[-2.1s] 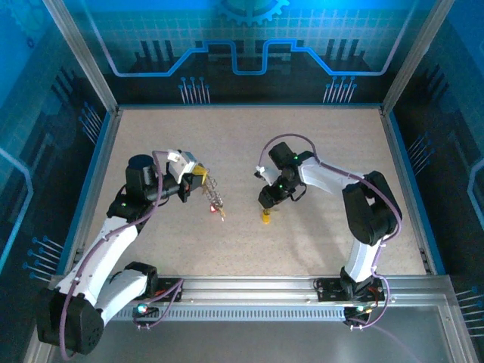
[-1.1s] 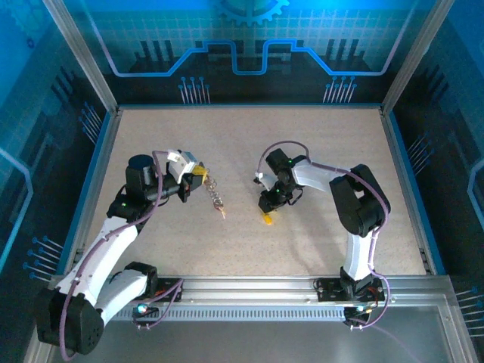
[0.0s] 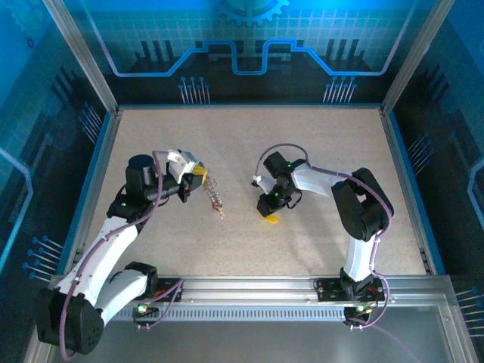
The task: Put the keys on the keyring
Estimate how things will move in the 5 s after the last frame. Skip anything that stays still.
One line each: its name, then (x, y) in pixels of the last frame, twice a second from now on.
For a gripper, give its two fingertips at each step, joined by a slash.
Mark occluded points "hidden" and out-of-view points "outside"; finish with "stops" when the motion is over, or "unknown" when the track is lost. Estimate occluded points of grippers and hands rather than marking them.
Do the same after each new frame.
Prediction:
robot's right gripper: (261, 214)/(265, 212) (262, 216)/(267, 213) (266, 208)/(273, 206) (257, 214)/(267, 215) (259, 211)/(268, 212) (261, 214)/(269, 215) stops

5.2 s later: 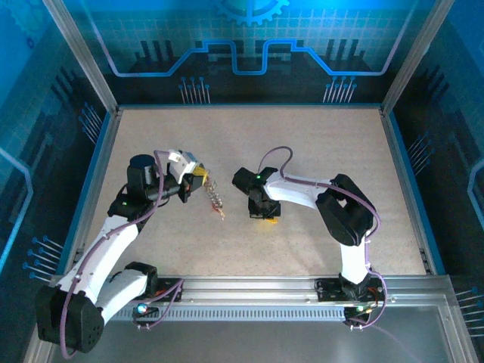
metal keyring with attached keys: (212, 191) (213, 191) (217, 197) (224, 206) (228, 208) (228, 205) stops
key with yellow tag: (269, 219) (269, 219) (257, 205) (248, 199) (239, 201) (233, 199) (231, 196) stops
robot's left gripper: (206, 173)/(206, 173) (206, 173)/(206, 173) (210, 178)/(211, 178) (223, 193)/(223, 194) (225, 193)/(226, 194) (226, 191)/(226, 191) stops
robot's right gripper: (264, 216)/(267, 216) (265, 217)/(266, 217) (257, 203)/(257, 203) (248, 196)/(248, 196) (240, 194)/(240, 194) (235, 195)/(235, 195) (231, 192)/(231, 192) stops

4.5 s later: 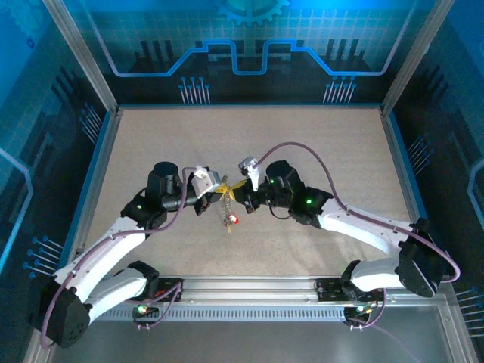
metal keyring with attached keys: (227, 202) (228, 203) (229, 203) (229, 203) (229, 202) (228, 202) (228, 202) (228, 201) (230, 203) (233, 205) (237, 208)
key with yellow tag: (231, 194) (231, 193) (231, 192) (230, 192) (229, 192) (229, 193) (229, 194) (230, 195) (233, 197) (238, 198) (242, 200)
robot's left gripper: (226, 188)/(227, 189) (226, 188)/(226, 188) (226, 188)/(227, 188) (226, 188)/(226, 188) (226, 188)/(226, 188) (226, 188)/(226, 188) (226, 187)/(226, 188) (226, 186)/(226, 186) (230, 185)/(230, 186) (235, 192)/(235, 192) (236, 194)/(236, 194)
robot's right gripper: (232, 189)/(232, 189) (233, 190)/(233, 190) (232, 188)/(232, 188) (230, 186)/(230, 186) (229, 187)/(230, 187) (230, 188)/(231, 188) (232, 189)/(232, 189) (230, 191)/(232, 189) (241, 188)/(245, 181) (244, 190)/(245, 183) (245, 198)/(246, 188)

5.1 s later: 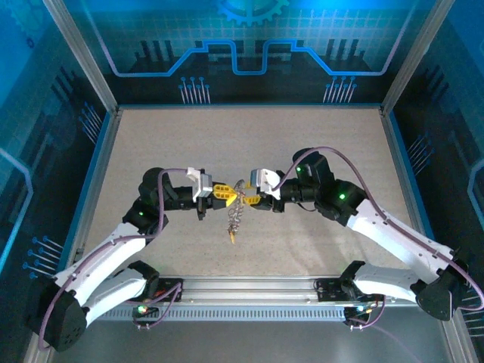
metal keyring with attached keys: (237, 208) (238, 210) (239, 211) (242, 212) (244, 211) (243, 208) (243, 207) (245, 210) (249, 211) (249, 217) (247, 218)
key with yellow tag: (242, 200) (245, 201) (245, 202) (246, 203) (247, 202) (249, 200) (251, 200) (252, 201) (253, 202) (252, 205) (251, 207)
robot's left gripper: (236, 194)/(236, 195) (239, 197)/(239, 197) (240, 196)/(240, 196) (241, 197)/(241, 197) (243, 194)/(243, 194) (242, 191)/(242, 192) (245, 190)/(245, 190) (245, 190)/(246, 191) (240, 195)/(241, 202) (243, 197)/(244, 204) (245, 204)/(245, 205)
robot's right gripper: (246, 199)/(246, 188) (245, 196)/(245, 187) (249, 196)/(249, 189) (247, 199)/(247, 191) (244, 199)/(244, 193) (247, 197)/(248, 191) (248, 196)/(248, 191) (248, 193)/(248, 193) (252, 198)/(252, 197) (252, 204)/(252, 204) (250, 204)/(250, 204)

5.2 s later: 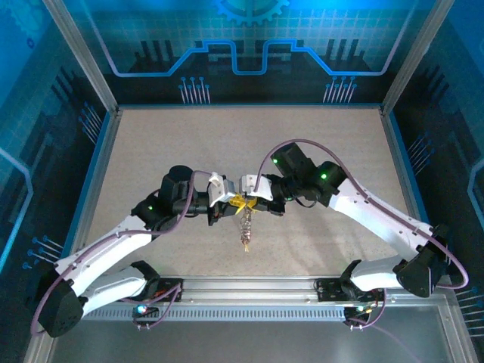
robot's right gripper: (250, 204)/(250, 204) (255, 203)/(255, 196) (253, 201)/(253, 199) (253, 203)/(253, 200) (253, 198)/(253, 196) (252, 198)/(252, 195) (255, 199)/(255, 199) (255, 203)/(255, 203) (255, 202)/(255, 202) (255, 202)/(255, 202) (257, 200)/(257, 196)

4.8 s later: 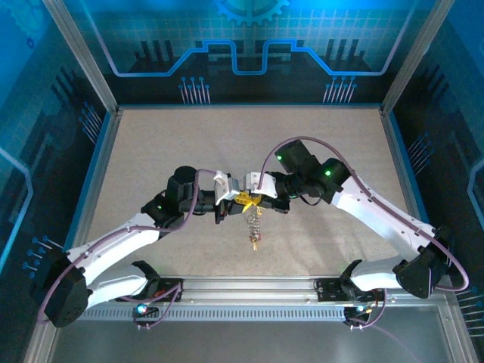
metal keyring with attached keys: (253, 216) (253, 214) (252, 212) (250, 210) (252, 210) (255, 211) (254, 211) (253, 209) stops
key with yellow tag: (257, 208) (257, 206) (258, 204) (259, 201) (260, 201) (260, 203) (261, 203) (262, 201) stops
robot's left gripper: (252, 201)/(252, 202) (250, 199)/(250, 199) (251, 197)/(251, 198) (252, 194)/(252, 194) (252, 191)/(253, 196) (253, 192)/(254, 197) (255, 198)/(255, 199) (254, 197)/(254, 198) (253, 195)/(253, 195) (255, 192)/(255, 193) (256, 192)/(256, 192)
robot's right gripper: (255, 201)/(255, 201) (258, 202)/(258, 197) (256, 200)/(256, 200) (256, 197)/(256, 196) (259, 196)/(259, 196) (260, 197)/(260, 197) (260, 199)/(260, 199) (260, 198)/(260, 194) stops

